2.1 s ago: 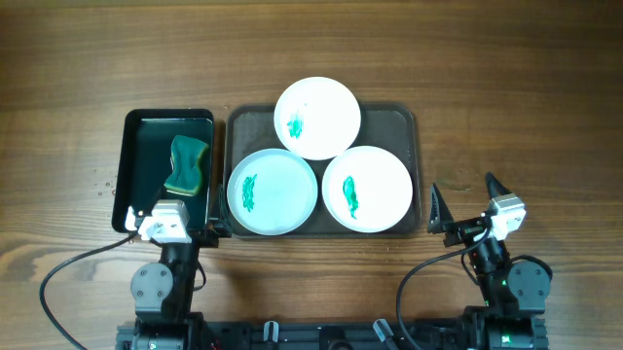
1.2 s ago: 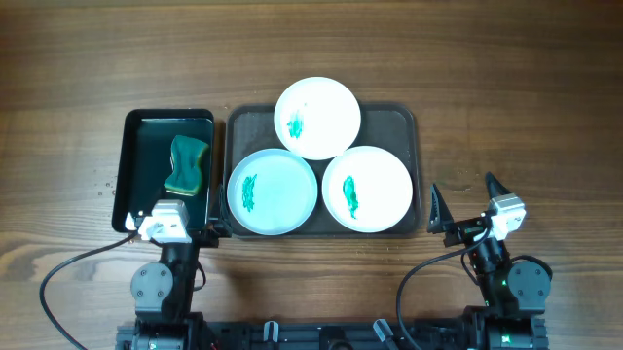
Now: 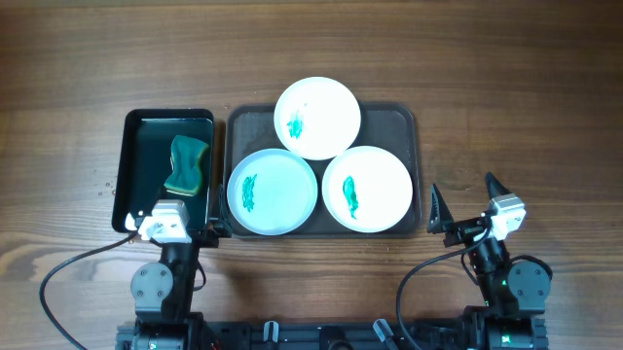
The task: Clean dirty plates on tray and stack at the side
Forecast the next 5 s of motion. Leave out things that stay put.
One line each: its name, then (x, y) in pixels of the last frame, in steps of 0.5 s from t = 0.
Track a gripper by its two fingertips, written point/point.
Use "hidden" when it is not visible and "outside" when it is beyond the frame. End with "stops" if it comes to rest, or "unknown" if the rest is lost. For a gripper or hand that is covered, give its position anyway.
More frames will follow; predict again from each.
robot's left gripper: (164, 187)/(216, 186) (190, 179)/(239, 192) (204, 175)/(252, 206) (171, 132)/(224, 142) (176, 113)/(219, 90) (152, 163)/(194, 138) (151, 186)/(186, 164) (162, 177)/(195, 162) (166, 189)/(200, 174) (164, 182)/(202, 165) (181, 182)/(190, 178)

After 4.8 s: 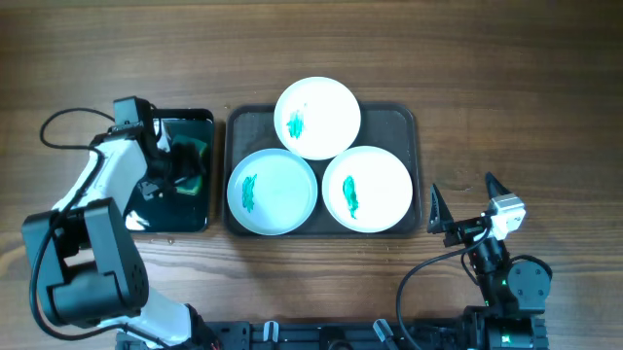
green sponge: (189, 165) (187, 166) (178, 166) (220, 142) (275, 176) (296, 188) stops
robot's left gripper: (169, 185)/(201, 171) (184, 182)/(185, 181) (167, 164)/(168, 164) (210, 156)/(210, 156) (306, 190)/(306, 189) (272, 204)/(309, 177) (249, 182)/(287, 149) (255, 185)/(293, 153) (256, 184)/(294, 152) (254, 183)/(292, 151) (230, 178)/(268, 147)
robot's right gripper: (435, 185)/(486, 174) (435, 185)/(486, 174) (435, 185)/(486, 174) (435, 185)/(486, 174) (435, 185)/(486, 174) (435, 185)/(486, 174) (436, 184)/(487, 172) (498, 227)/(559, 185) (395, 120)/(420, 108) (337, 151)/(360, 145) (315, 170)/(329, 162)

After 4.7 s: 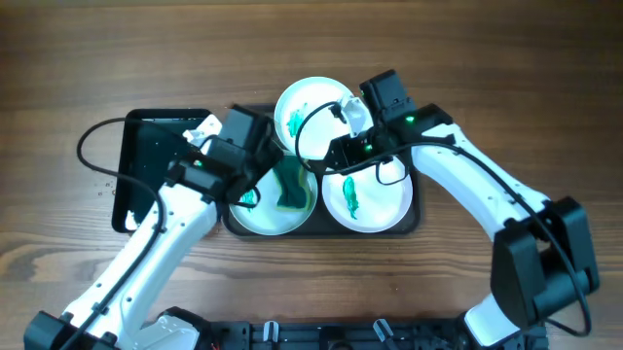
white plate: (367, 189) (367, 189) (367, 189) (367, 189) (372, 190) (385, 192) (390, 193) stops
robot's left gripper: (237, 179)/(269, 148) (231, 178)/(269, 147) (223, 178)/(262, 147) (205, 181)/(242, 147) (203, 181)/(239, 146) (205, 180)/(243, 147) (235, 185)/(266, 168) (282, 188)/(312, 182) (289, 184)/(308, 182) (292, 186)/(292, 186) (255, 182)/(255, 182)
robot's right gripper: (326, 162)/(341, 156) (312, 171)/(325, 162) (313, 182)/(327, 174) (310, 168)/(325, 161) (306, 178)/(322, 171) (318, 185)/(335, 179) (319, 184)/(325, 181) (316, 181)/(323, 179) (316, 181)/(322, 178) (319, 185)/(320, 185) (319, 184)/(319, 184)

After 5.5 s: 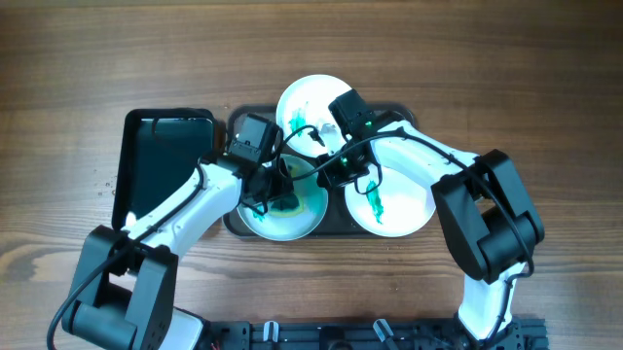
green sponge: (281, 191) (276, 184) (288, 181) (256, 176) (267, 177) (247, 165) (206, 156) (177, 167) stops
light blue plate: (282, 197) (287, 179) (284, 172) (277, 171) (282, 173) (280, 173) (288, 163) (296, 136) (301, 117) (291, 107) (462, 57)
white plate: (319, 116) (327, 104) stops
robot's left gripper: (283, 190)/(283, 190) (278, 185)/(278, 185) (282, 181)/(282, 181) (245, 172)/(245, 172) (269, 176)/(270, 176) (241, 168)/(241, 168) (195, 150)/(195, 150) (163, 165)/(163, 165) stops
robot's right gripper: (320, 184)/(320, 184) (324, 162)/(324, 162) (323, 161)/(323, 161) (319, 164)/(319, 164) (323, 163)/(323, 163) (320, 164)/(320, 164) (327, 140)/(328, 139) (310, 108)/(310, 107) (299, 95)/(299, 95) (327, 76)/(328, 76) (504, 73)/(504, 73)

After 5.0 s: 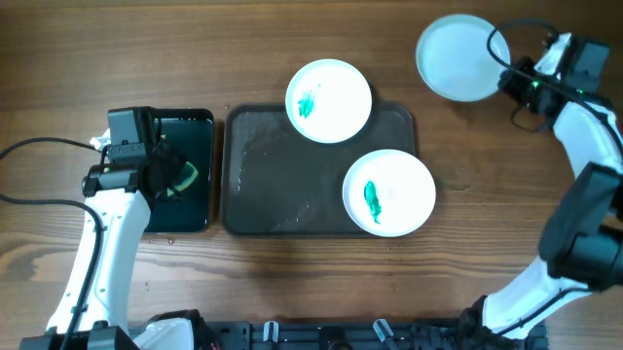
green sponge: (176, 169) (176, 168) (176, 168) (176, 167) (176, 167) (196, 151) (242, 141) (285, 142) (269, 148) (255, 154) (272, 156)
light blue plate: (462, 57) (459, 70) (455, 82) (454, 87) stops
white plate: (328, 100) (328, 100) (328, 100) (328, 102) (327, 111) (314, 131) (300, 147) (292, 154) (289, 155) (285, 156) (282, 154)
robot's left gripper: (163, 166)/(163, 166) (163, 164)/(163, 164) (162, 162)/(162, 162) (162, 162)/(162, 162) (162, 162)/(162, 162) (167, 159)/(167, 159) (249, 133)/(249, 133) (286, 140)/(286, 140) (266, 151)/(266, 151) (264, 142)/(265, 142) (276, 156)/(276, 156)
robot's right gripper: (504, 73)/(504, 73) (493, 84)/(504, 94) (366, 73)/(384, 69) (357, 94)/(377, 88) (360, 97)/(371, 93) (347, 102)/(347, 101) (328, 132)/(328, 132) (325, 135)/(325, 134) (319, 139)/(319, 139) stops

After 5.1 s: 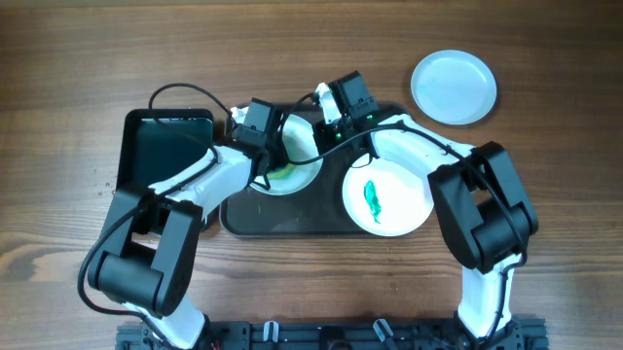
green sponge: (275, 157) hidden hidden (182, 163) (185, 168) (186, 169) (188, 169) stops
white plate: (281, 154) (276, 152) (291, 131) (306, 111) (304, 115) (306, 117) (443, 58) (454, 87) stops
robot's left gripper: (267, 154)/(267, 154) (232, 147)/(232, 147) (221, 139)/(222, 139) (168, 157)/(168, 157) (173, 167)/(173, 167) (173, 167)/(173, 167) (174, 165)/(175, 164) (174, 162)/(175, 162) stops
robot's right gripper: (317, 137)/(318, 137) (314, 138)/(314, 138) (320, 131)/(320, 131) (329, 78)/(329, 78) (295, 75)/(295, 74) (324, 82)/(324, 82) (511, 65)/(511, 65) (488, 91)/(505, 109) (449, 137)/(472, 146) (409, 172)/(435, 173) (419, 183)/(420, 183)

